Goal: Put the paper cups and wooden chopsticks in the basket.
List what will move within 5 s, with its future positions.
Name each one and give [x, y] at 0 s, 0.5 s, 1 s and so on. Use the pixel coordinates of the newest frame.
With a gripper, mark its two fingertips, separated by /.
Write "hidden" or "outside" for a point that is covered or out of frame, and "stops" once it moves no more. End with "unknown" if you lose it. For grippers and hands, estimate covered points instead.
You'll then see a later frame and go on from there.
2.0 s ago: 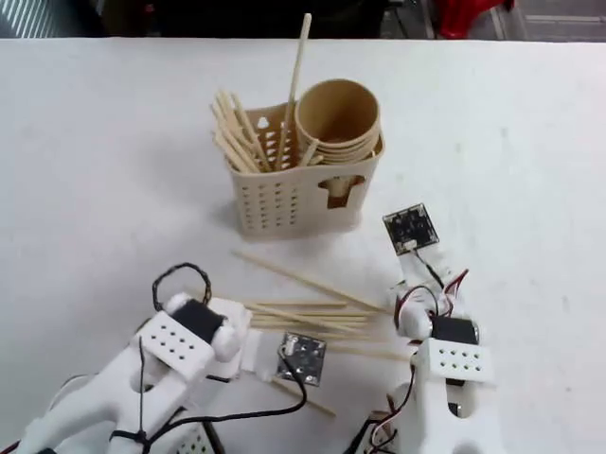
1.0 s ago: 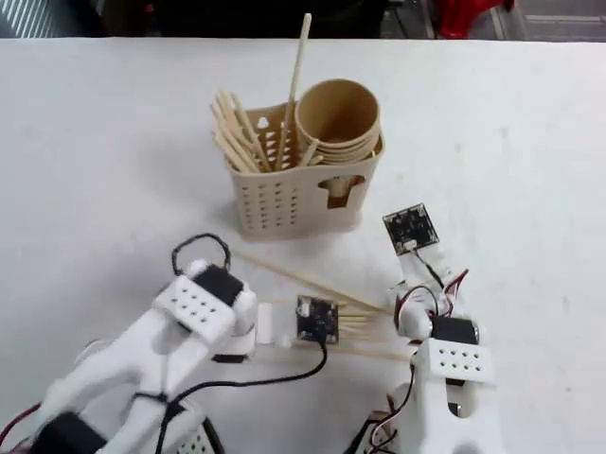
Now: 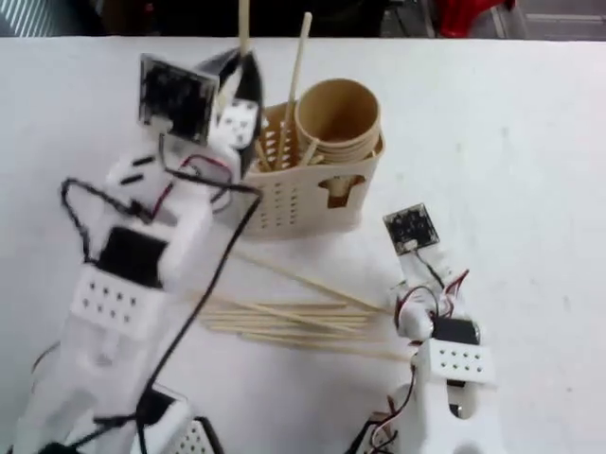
wooden chopstick: [244, 61] [260, 68] [282, 118] stops
wooden chopstick: [312, 283] [312, 283] [312, 283] [312, 283] [312, 283] [312, 283] [312, 283] hidden hidden [264, 55] [264, 63]
left gripper: [240, 49]/[252, 52] [255, 69]/[267, 71] [230, 92]/[246, 95] [267, 276]/[275, 299] [284, 272]/[284, 299] [298, 268]/[296, 289] [290, 270]/[289, 278] [264, 260]/[267, 269] [239, 250]/[244, 259] [253, 107]/[263, 111] [257, 60]/[272, 63]
right gripper: [405, 314]/[422, 310] [405, 314]/[422, 310] [405, 314]/[422, 310] [405, 314]/[422, 310] [410, 312]/[427, 308] [410, 303]/[427, 299] stops

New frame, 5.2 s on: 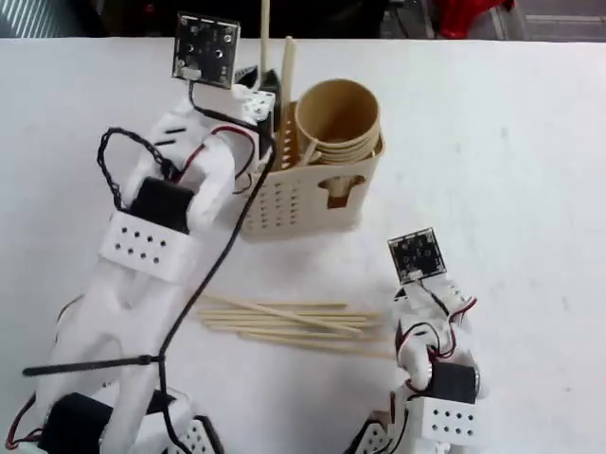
wooden chopstick: [282, 118] [282, 144] stops
wooden chopstick: [264, 68] [280, 146] stops
wooden chopstick: [275, 312] [275, 312] [275, 312] [275, 309] [277, 296] [279, 282] [279, 289] [278, 293] hidden hidden hidden
wooden chopstick: [262, 304] [262, 304] [262, 304] [263, 301] [264, 288] [265, 274] [264, 281] [262, 287] stops
wooden chopstick: [288, 313] [288, 313] [288, 313] [289, 310] [292, 292] [295, 275] [292, 284] [287, 292] stops
wooden chopstick: [282, 319] [282, 319] [282, 319] [282, 315] [284, 297] [286, 279] [284, 288] [282, 297] stops
left gripper: [257, 67]/[273, 70] [241, 118]/[263, 129] [244, 273]/[248, 302] [257, 294]/[257, 318] [264, 281]/[263, 301] [272, 269]/[269, 284] [271, 279]/[268, 293] [270, 288]/[269, 297] [269, 265]/[269, 272] [267, 233]/[270, 242] [265, 202]/[271, 211]

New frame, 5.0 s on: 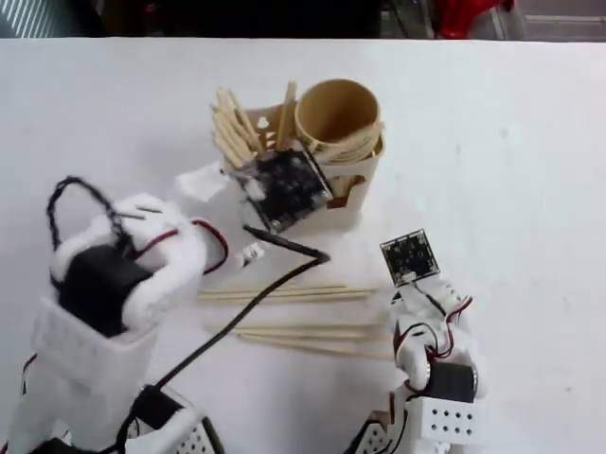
wooden chopstick: hidden [253, 61] [253, 115] [254, 151] stops
left gripper: [265, 202]/[271, 211] [252, 98]/[262, 102] [232, 71]/[253, 73] [141, 121]/[169, 119] [97, 165]/[126, 159] [110, 187]/[140, 180] stops
right gripper: [403, 306]/[420, 303] [403, 306]/[420, 303] [403, 306]/[420, 303] [395, 310]/[414, 303] [358, 303]/[373, 288] [310, 294]/[319, 271] [294, 303]/[298, 282] [295, 302]/[299, 285] [294, 300]/[298, 284] [290, 296]/[293, 282] [293, 293]/[295, 284]

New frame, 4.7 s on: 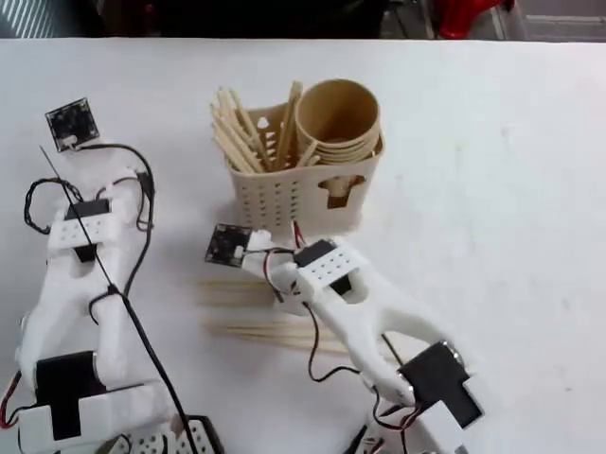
wooden chopstick: [261, 285] [265, 284] [265, 285] [265, 283] [266, 286] [267, 291] [266, 297] [266, 297] [266, 297] [266, 297] [265, 289]
wooden chopstick: [287, 288] [292, 288] [292, 290] [292, 288] [293, 287] [292, 271] [272, 175] [248, 71] [255, 96] [252, 146] [252, 146]
right gripper: [288, 293]/[290, 283] [296, 293]/[299, 285] [295, 299]/[300, 282] [293, 295]/[296, 283] [293, 292]/[296, 283] [288, 273]/[293, 266] [261, 168]/[269, 162] [237, 58]/[247, 52] [254, 69]/[278, 61] [272, 173]/[301, 155] [282, 283]/[292, 260]

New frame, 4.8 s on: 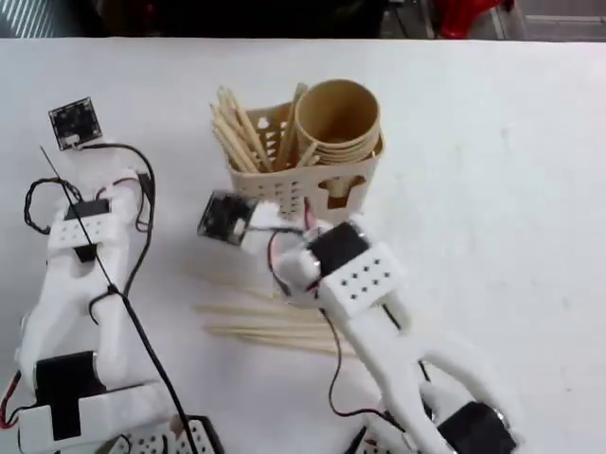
beige plastic basket: [303, 172] [303, 172] [303, 172] [303, 172] [303, 172] [303, 172] [303, 172] [304, 179] [309, 177] [316, 168] [317, 166]
stack of brown paper cups: [338, 131] [338, 131] [338, 131] [338, 131] [338, 131] [338, 131] [338, 131] [340, 146] [344, 161] [348, 165] [348, 150]
bundle of wooden chopsticks: [248, 148] [248, 148] [248, 148] [248, 148] [248, 148] [248, 148] [248, 148] [248, 163] [252, 163] [259, 145] [269, 124]
wooden chopstick: [286, 144] [286, 144] [286, 144] [286, 144] hidden hidden hidden [289, 166] hidden hidden hidden
wooden chopstick: [285, 146] [285, 146] [285, 146] [285, 146] hidden hidden hidden [288, 167] hidden hidden hidden
wooden chopstick: [254, 151] [254, 151] [254, 151] [254, 151] [254, 151] [254, 151] [254, 151] [253, 166] [256, 165] [263, 148] [272, 128]
wooden chopstick: [266, 297] [263, 277] [260, 257] [258, 237] [250, 169] [242, 101] [245, 101] [251, 162] [255, 162] [262, 145] [273, 124]
wooden chopstick: [252, 146] [252, 146] [252, 146] [252, 146] [252, 146] [252, 146] [252, 146] [252, 160] [256, 160] [263, 143] [276, 122]
right gripper: [286, 288]/[296, 263] [277, 274]/[286, 254] [268, 259]/[276, 246] [259, 244]/[265, 237] [252, 182]/[261, 177] [245, 120]/[256, 116] [251, 107]/[275, 95] [269, 182]/[301, 156] [281, 222]/[308, 193] [287, 218]/[312, 189] [283, 230]/[307, 199]

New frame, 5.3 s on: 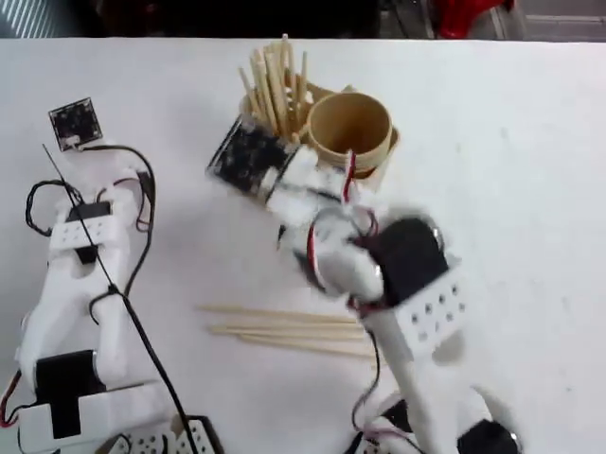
beige plastic basket: [318, 166] [318, 166] [318, 166] [318, 166] [318, 166] [318, 166] [318, 166] [318, 166] [318, 166] [311, 170] [305, 174]
bundle of wooden chopsticks: [275, 112] [275, 112] [275, 112] [275, 112] [275, 112] [275, 112] [275, 112] [275, 112] [275, 112] [266, 124] [260, 132]
wooden chopstick: [309, 138] [309, 138] [309, 138] [309, 138] [309, 138] [309, 138] [309, 138] [309, 138] [309, 138] [302, 144] [297, 149]
wooden chopstick: [307, 139] [307, 139] [307, 139] [307, 139] [307, 139] [307, 139] [307, 139] [307, 139] [307, 139] [300, 145] [295, 149]
wooden chopstick: [277, 115] [277, 115] [277, 115] [277, 115] [277, 115] [277, 115] [277, 115] [277, 115] [277, 115] [269, 127] [263, 136]
wooden chopstick: [280, 112] [280, 112] [280, 112] [280, 112] [280, 112] [280, 112] [280, 112] [280, 112] [280, 112] [272, 124] [266, 132]
wooden chopstick: [283, 110] [283, 110] [283, 110] [283, 110] [283, 110] [283, 110] [283, 110] [283, 110] [283, 110] [275, 122] [269, 131]
wooden chopstick: [293, 326] [293, 325] [293, 323] [294, 319] [313, 319] [331, 320] [309, 309] [305, 306] stops
right gripper: [281, 236]/[305, 204] [285, 267]/[302, 242] [289, 297]/[298, 280] [294, 323]/[297, 313] [297, 294]/[313, 277] [301, 265]/[329, 240] [360, 158]/[418, 146] [374, 147]/[428, 142] [366, 155]/[409, 150] [366, 160]/[399, 152] [367, 163]/[394, 153]

